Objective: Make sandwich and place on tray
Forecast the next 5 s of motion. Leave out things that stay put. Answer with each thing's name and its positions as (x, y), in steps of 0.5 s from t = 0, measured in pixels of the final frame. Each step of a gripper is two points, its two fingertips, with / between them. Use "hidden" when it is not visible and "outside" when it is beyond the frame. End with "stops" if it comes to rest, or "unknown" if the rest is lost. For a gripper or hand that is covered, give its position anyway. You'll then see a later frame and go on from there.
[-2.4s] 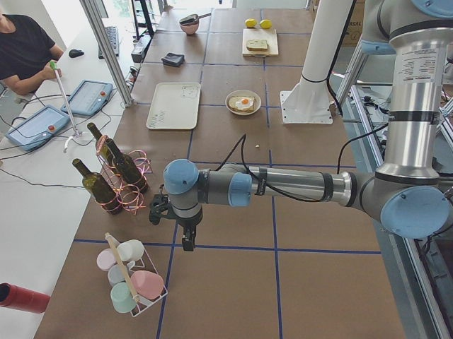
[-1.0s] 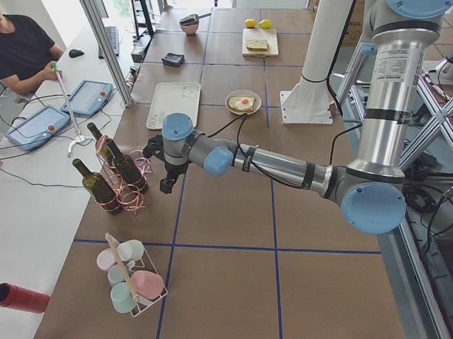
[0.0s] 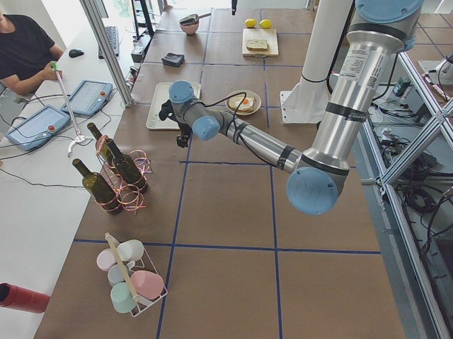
plain bread slice: (257, 45) (257, 45) (257, 45) (257, 45) (257, 45) (257, 45) (257, 45) (257, 45) (257, 45) (255, 43) (244, 40)
robot's left gripper: (187, 146)/(196, 130) (196, 136)/(204, 120) (199, 131)/(205, 116) stops
robot's right gripper: (235, 16)/(236, 13) (247, 27)/(248, 23) (254, 36)/(254, 31) (257, 41)/(257, 36) (258, 43)/(258, 38) (259, 43)/(259, 39) (260, 44)/(260, 40) (260, 44)/(260, 41) (259, 43)/(259, 43) (257, 41)/(257, 40) (248, 36)/(248, 36)

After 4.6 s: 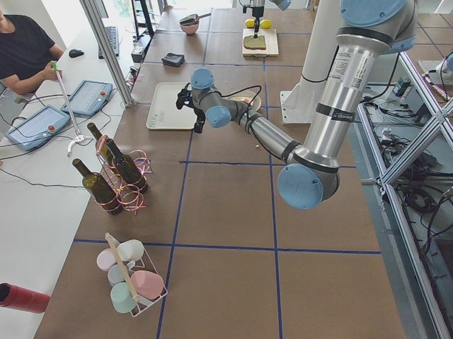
plain bread slice: (255, 42) (242, 39) (237, 59) (236, 76) (238, 85) (240, 95) hidden hidden hidden hidden (241, 100)
white reacher stick with green handle: (68, 107) (70, 104) (80, 98) (86, 95) stops
robot's left gripper: (200, 132)/(207, 116) (201, 133)/(207, 117) (201, 134)/(207, 118) (201, 135)/(206, 119) (200, 136)/(206, 120) (201, 136)/(206, 120) (210, 129)/(214, 113) (230, 121)/(231, 107) (243, 119)/(244, 109) (248, 119)/(248, 112) (248, 117)/(248, 114)
robot's right gripper: (256, 40)/(256, 39) (246, 36)/(246, 36) (235, 52)/(235, 52) (240, 78)/(241, 78) (244, 92)/(244, 92) (244, 94)/(244, 93) (235, 85)/(238, 81) (225, 67)/(229, 61) (223, 58)/(225, 52) (222, 54)/(224, 47) (222, 51)/(223, 44)

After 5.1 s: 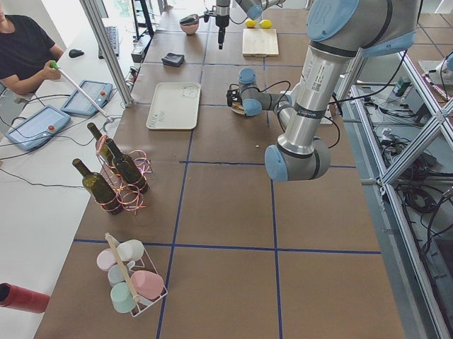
plain bread slice: (241, 100) (240, 94) (225, 85) (201, 86) (180, 91) (174, 95) (168, 99) stops
round plate with egg toast: (243, 102) (242, 97) (226, 88) (202, 89) (182, 94) (177, 97) (172, 101) stops
robot's left gripper: (248, 116)/(248, 115) (247, 108)/(247, 108) (234, 98)/(234, 98) (212, 98)/(212, 97) (194, 101)/(193, 101) (187, 104)/(186, 103) (191, 107)/(186, 103) (198, 116)/(190, 102) (197, 121)/(194, 106) (191, 132)/(193, 118) (179, 163)/(187, 147)
robot's right gripper: (222, 50)/(223, 43) (223, 43)/(223, 36) (226, 34)/(224, 27) (228, 20)/(226, 13) (227, 13)/(225, 7) (227, 12)/(225, 6) (226, 12)/(225, 6) (226, 12)/(225, 6) (227, 11)/(226, 5) (227, 5)/outside (227, 4)/outside

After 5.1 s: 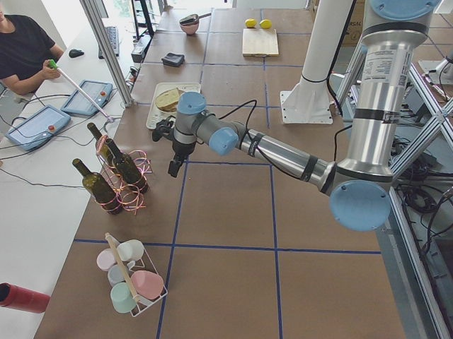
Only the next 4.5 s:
robot's left gripper: (175, 175)/(185, 159) (171, 208)/(183, 188) (174, 230)/(183, 208) (180, 236)/(189, 213) (197, 243)/(204, 219) (201, 243)/(207, 218) (200, 249)/(206, 223) stops

